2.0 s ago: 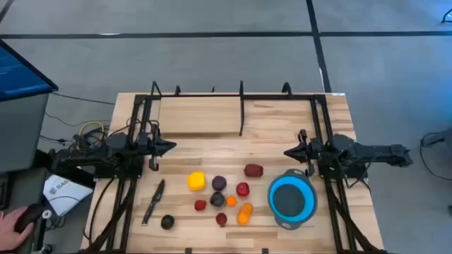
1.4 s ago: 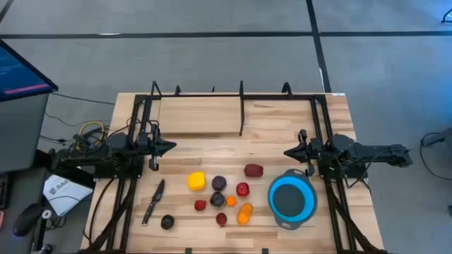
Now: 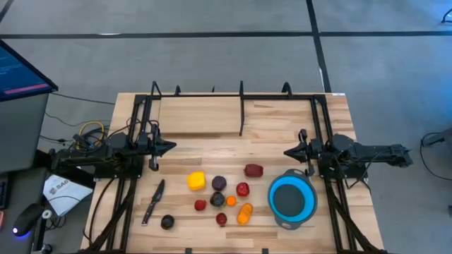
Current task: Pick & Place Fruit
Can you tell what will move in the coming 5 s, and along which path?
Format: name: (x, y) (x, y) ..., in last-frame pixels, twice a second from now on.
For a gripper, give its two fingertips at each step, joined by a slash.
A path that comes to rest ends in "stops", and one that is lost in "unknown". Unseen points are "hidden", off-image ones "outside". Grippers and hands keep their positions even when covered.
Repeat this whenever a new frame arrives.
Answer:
blue and grey colander: (292, 199) (292, 199) (292, 199) (292, 199) (292, 199) (290, 201) (247, 179) (217, 155) (203, 133) (189, 111) (185, 108)
robot's right gripper: (284, 153)/(284, 153) (300, 141)/(300, 140) (278, 154)/(278, 153) (283, 176)/(283, 168) (281, 183)/(277, 172) (281, 181)/(281, 180) (253, 165)/(253, 164) (207, 102)/(207, 102) (201, 94)/(202, 94) (201, 98)/(201, 98) (202, 98)/(204, 98)

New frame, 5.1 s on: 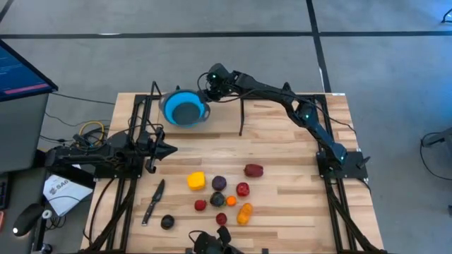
yellow bell pepper: (196, 181) (196, 181) (196, 181) (196, 181) (196, 181) (196, 180) (196, 180) (196, 179) (197, 166) (192, 134) (187, 102)
robot's left gripper: (178, 150)/(178, 150) (178, 150)/(178, 150) (177, 151)/(177, 151) (197, 161)/(197, 162) (208, 172)/(204, 187) (201, 170)/(201, 188) (199, 173)/(200, 189) (198, 174)/(199, 187) (199, 151)/(203, 164) (185, 95)/(196, 103) (182, 96)/(193, 102)
robot's right gripper: (203, 98)/(205, 97) (201, 92)/(204, 91) (213, 136)/(213, 133) (224, 174)/(225, 172) (223, 178)/(224, 176) stops

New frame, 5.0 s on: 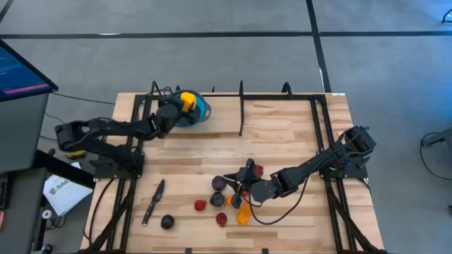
yellow bell pepper: (187, 102) (188, 102) (187, 102) (188, 101) (186, 104) (183, 107) (181, 110) stops
small black round fruit: (167, 222) (167, 222) (167, 222) (167, 222) (167, 222) (167, 222) (167, 222) (167, 222) (168, 222) (168, 220) (173, 214)
robot's left gripper: (182, 96)/(193, 102) (183, 96)/(194, 102) (182, 96)/(195, 103) (183, 95)/(196, 103) (184, 96)/(196, 104) (183, 92)/(196, 102) (191, 128)/(194, 140) (183, 186)/(180, 200) (156, 210)/(153, 228) (168, 213)/(165, 229) (169, 216)/(167, 228)
robot's right gripper: (222, 179)/(224, 177) (222, 179)/(224, 177) (222, 178)/(223, 176) (221, 178)/(223, 176) (221, 178)/(223, 176) (221, 178)/(223, 175) (221, 175)/(222, 173) (221, 174)/(222, 171) (219, 169)/(220, 166) stops

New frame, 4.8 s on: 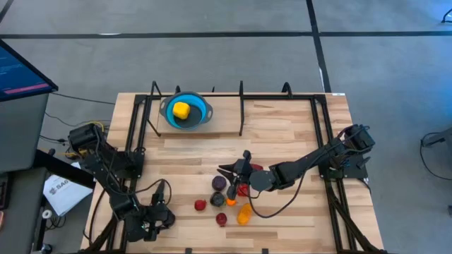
small black round fruit: (169, 219) (179, 205) (192, 134) (191, 118) (190, 120) stops
small red fruit: (201, 205) (201, 205) (201, 205) (201, 205) (201, 205) (201, 205) (201, 205) (201, 205) (201, 205) (201, 204) (202, 196)
robot's left gripper: (170, 214)/(168, 228) (178, 208)/(176, 220) (198, 126)/(202, 137) (191, 107)/(197, 116) (192, 104)/(200, 113) (192, 104)/(200, 113) (197, 108)/(202, 121) (197, 172)/(195, 185) (199, 194)/(198, 211) (202, 197)/(202, 211) (203, 192)/(203, 200)
robot's right gripper: (218, 170)/(219, 167) (218, 170)/(219, 167) (220, 177)/(221, 174) (220, 176)/(221, 173) (220, 175)/(221, 173) (219, 175)/(220, 173) (219, 175)/(220, 172) (224, 179)/(225, 176) stops

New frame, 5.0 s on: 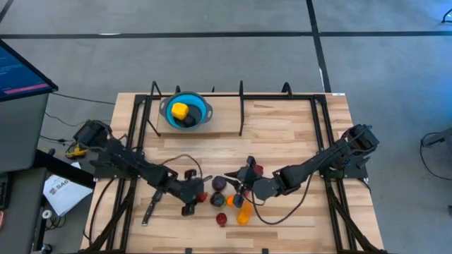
small red fruit: (202, 196) (207, 179) (210, 169) (210, 169) (210, 169) (210, 167) (206, 165) (206, 166) (206, 166) (203, 139) (195, 111)
robot's left gripper: (203, 192)/(203, 200) (199, 158)/(202, 169) (200, 170)/(200, 179) (209, 162)/(209, 177) (211, 164)/(211, 175) (212, 163)/(211, 173) (208, 161)/(208, 170) (208, 161)/(208, 170) (208, 160)/(208, 170) (194, 154)/(196, 169) (184, 157)/(188, 170)
robot's right gripper: (223, 176)/(224, 174) (210, 168)/(215, 158) (215, 167)/(222, 156) (216, 169)/(222, 158) (214, 172)/(221, 161) (213, 171)/(220, 162) (205, 167)/(211, 158) (201, 169)/(206, 160) (200, 169)/(203, 162) (206, 150)/(209, 145) (189, 105)/(193, 99)

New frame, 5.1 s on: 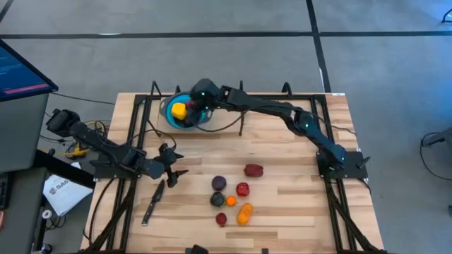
dark green avocado: (218, 200) (218, 200) (218, 200) (218, 200) (218, 200) (218, 200) (218, 200) (218, 200) (219, 203) (216, 199) (205, 184)
robot's left gripper: (184, 157)/(188, 170) (185, 157)/(189, 171) (185, 158)/(189, 171) (186, 159)/(189, 172) (186, 160)/(189, 173) (191, 163)/(193, 177) (217, 177)/(213, 194) (219, 195)/(212, 210) (222, 195)/(215, 210) (221, 198)/(215, 210) (212, 190)/(207, 202)
robot's right gripper: (187, 106)/(191, 101) (186, 110)/(191, 104) (187, 111)/(193, 104) (189, 103)/(196, 96) (204, 111)/(207, 104) (243, 160)/(244, 156) (243, 175)/(245, 172) (240, 176)/(242, 173) (239, 176)/(241, 173) (239, 176)/(241, 173) (235, 171)/(237, 168)

